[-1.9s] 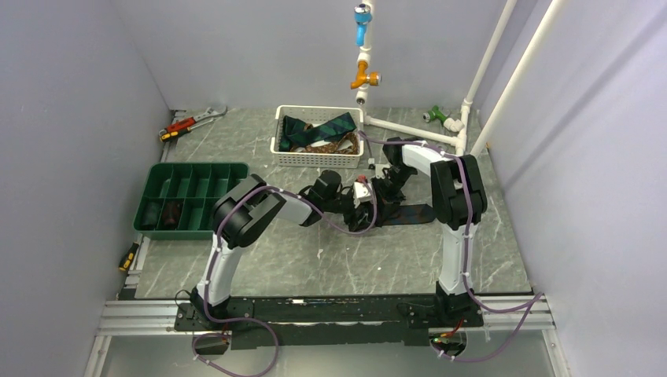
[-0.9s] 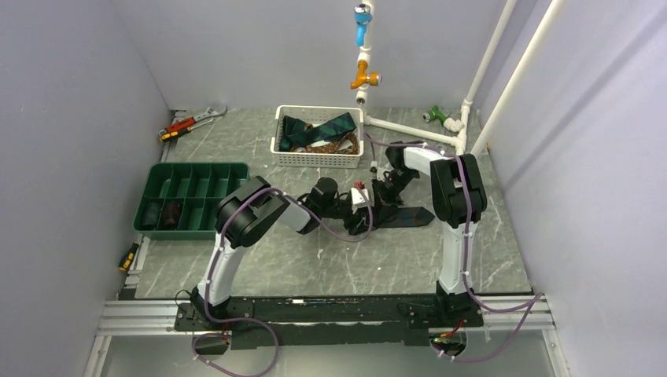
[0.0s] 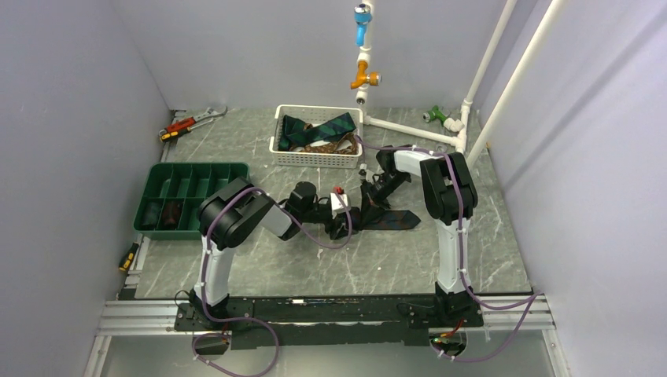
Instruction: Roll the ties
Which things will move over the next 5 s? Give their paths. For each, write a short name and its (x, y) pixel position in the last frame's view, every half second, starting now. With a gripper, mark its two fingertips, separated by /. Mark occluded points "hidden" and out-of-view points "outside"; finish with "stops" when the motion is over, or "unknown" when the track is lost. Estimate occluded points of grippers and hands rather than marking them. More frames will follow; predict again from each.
robot's left gripper: (355, 213)/(357, 232) (359, 216)/(360, 227) (358, 216)/(359, 227) (358, 216)/(359, 227) (358, 216)/(359, 227) (359, 213)/(360, 228) (357, 207)/(359, 232) (359, 203)/(366, 227) (344, 193)/(352, 218) (357, 206)/(361, 230) (359, 216)/(361, 229)
robot's right gripper: (359, 224)/(360, 225) (359, 224)/(359, 224) (359, 222)/(363, 223) (368, 215)/(376, 216) (359, 210)/(368, 212) (367, 217)/(368, 217) (379, 224)/(379, 224) (378, 224)/(379, 224) (375, 225)/(376, 225) (361, 227)/(362, 227) (360, 227)/(361, 227)

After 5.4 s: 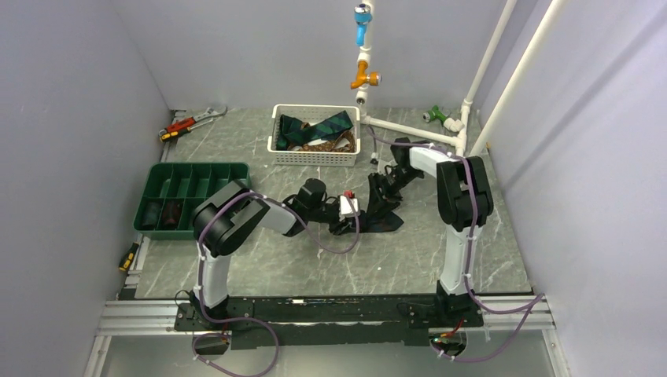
robot's left gripper: (359, 217)/(359, 229) (360, 216)/(361, 227) (360, 216)/(361, 227) (360, 208)/(363, 229) (370, 209)/(372, 232) (378, 216)/(379, 228) (365, 213)/(366, 226) (366, 213)/(367, 225) (366, 213)/(367, 225) (368, 208)/(370, 227) (371, 209)/(373, 228)
robot's right gripper: (367, 215)/(375, 216) (360, 211)/(370, 213) (363, 217)/(366, 218) (369, 219)/(370, 220) (381, 224)/(381, 224) (380, 223)/(380, 223) (377, 215)/(385, 215) (370, 207)/(383, 210) (370, 212)/(370, 212) (377, 213)/(377, 214) (377, 214)/(378, 214)

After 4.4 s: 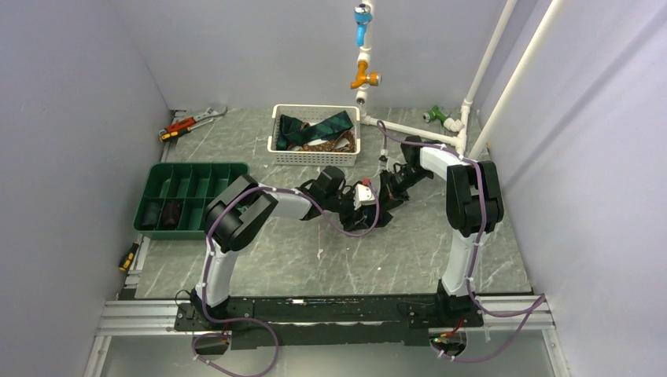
dark patterned tie: (376, 218) (377, 218) (377, 218) (377, 218) (378, 217) (377, 216) (375, 216) (372, 215) (372, 215) (366, 192) (341, 155)
robot's left gripper: (367, 209)/(369, 228) (371, 210)/(373, 227) (374, 214)/(375, 225) (370, 214)/(370, 226) (370, 214)/(370, 226) (370, 214)/(370, 226) (370, 214)/(370, 226) (366, 206)/(368, 230) (373, 213)/(373, 223) (332, 178)/(341, 202) (262, 140)/(278, 147)
robot's right gripper: (376, 213)/(376, 213) (377, 214)/(378, 214) (378, 215)/(378, 215) (374, 215)/(393, 220) (370, 216)/(380, 223) (367, 211)/(377, 217) (370, 213)/(374, 216) (372, 214)/(373, 215) (373, 211)/(375, 211) (369, 192)/(371, 192) (344, 153)/(346, 153)

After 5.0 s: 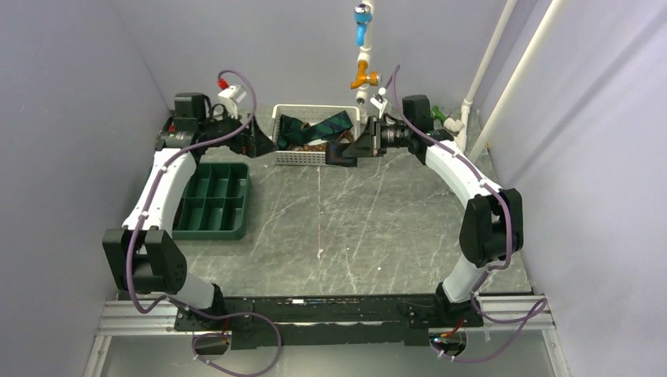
dark patterned tie: (341, 154) (333, 139) (325, 137) (318, 140) (317, 142) (310, 182) (321, 196) (355, 207) (357, 197) (355, 196) (362, 206)
robot's left gripper: (262, 140)/(278, 147) (269, 141)/(275, 140) (295, 136)/(301, 137) (307, 132)/(311, 134) (313, 133)/(314, 134) (308, 137)/(308, 137) (294, 155)/(301, 158) (302, 188)/(307, 208) (319, 221)/(312, 249) (299, 221)/(299, 221) (283, 188)/(286, 205)
robot's right gripper: (345, 154)/(346, 154) (324, 137)/(325, 137) (316, 137)/(317, 137) (316, 137)/(316, 137) (317, 136)/(317, 136) (315, 140)/(315, 140) (329, 157)/(330, 157) (383, 184)/(386, 184) (377, 171)/(379, 171) (384, 168)/(386, 168) (395, 201)/(412, 198)

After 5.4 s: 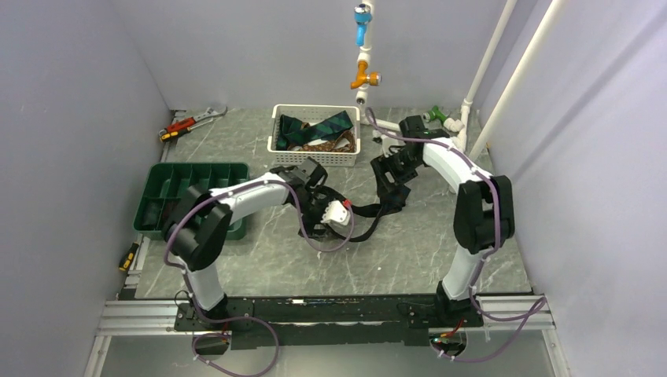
robot's left gripper: (331, 218)/(322, 240) (319, 228)/(319, 228) (286, 218)/(286, 218) (277, 218)/(277, 218) (260, 213)/(263, 217) (277, 195)/(280, 216) (291, 202)/(292, 226) (289, 211)/(288, 230) (289, 197)/(289, 197) (273, 195)/(274, 220) (292, 209)/(290, 216)
robot's right gripper: (379, 195)/(394, 186) (397, 201)/(398, 200) (420, 223)/(433, 210) (396, 216)/(404, 205) (447, 223)/(454, 213) (406, 212)/(412, 197) (429, 250)/(430, 241) (449, 221)/(449, 220) (472, 214)/(472, 214) stops

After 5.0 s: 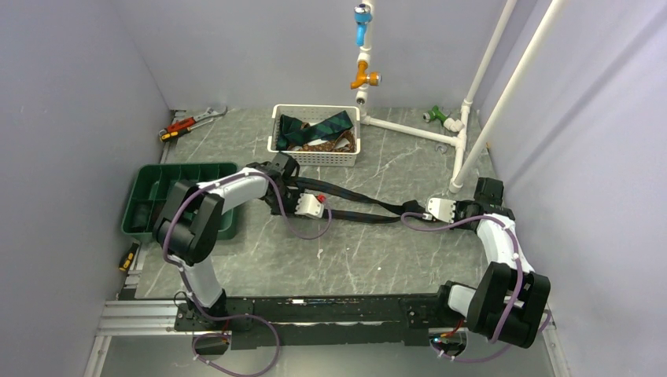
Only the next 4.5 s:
dark patterned tie: (363, 208) (370, 206) (370, 205) (370, 204) (367, 202) (371, 210) (367, 216) (359, 216) (350, 220) (333, 190)
robot's left gripper: (292, 210)/(290, 216) (294, 189)/(294, 189) (269, 180)/(276, 189) (275, 171)/(284, 188) (276, 157)/(286, 180) (360, 168)/(360, 201) (362, 174)/(362, 174) (304, 165)/(304, 165) (291, 227)/(291, 229) (274, 172)/(283, 205)
robot's right gripper: (469, 217)/(469, 217) (475, 225)/(476, 209) (459, 220)/(463, 197) (411, 230)/(417, 217) (407, 217)/(407, 217) (381, 187)/(381, 187) (384, 200)/(391, 184) (368, 209)/(380, 190) (348, 209)/(349, 205) (340, 128)/(340, 128)

